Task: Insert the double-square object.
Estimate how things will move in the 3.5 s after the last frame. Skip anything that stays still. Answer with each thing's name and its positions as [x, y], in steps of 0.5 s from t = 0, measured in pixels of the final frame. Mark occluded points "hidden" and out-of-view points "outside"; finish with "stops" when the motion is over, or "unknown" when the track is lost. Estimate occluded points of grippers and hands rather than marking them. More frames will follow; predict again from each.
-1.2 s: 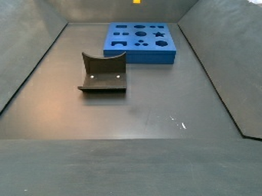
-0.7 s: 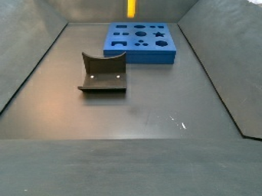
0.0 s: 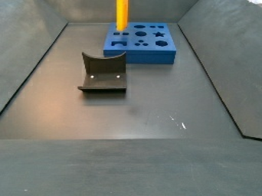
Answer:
yellow double-square peg: [122, 14] [116, 15] [117, 14] [118, 13] [119, 13] [120, 13] [121, 14] [121, 15]

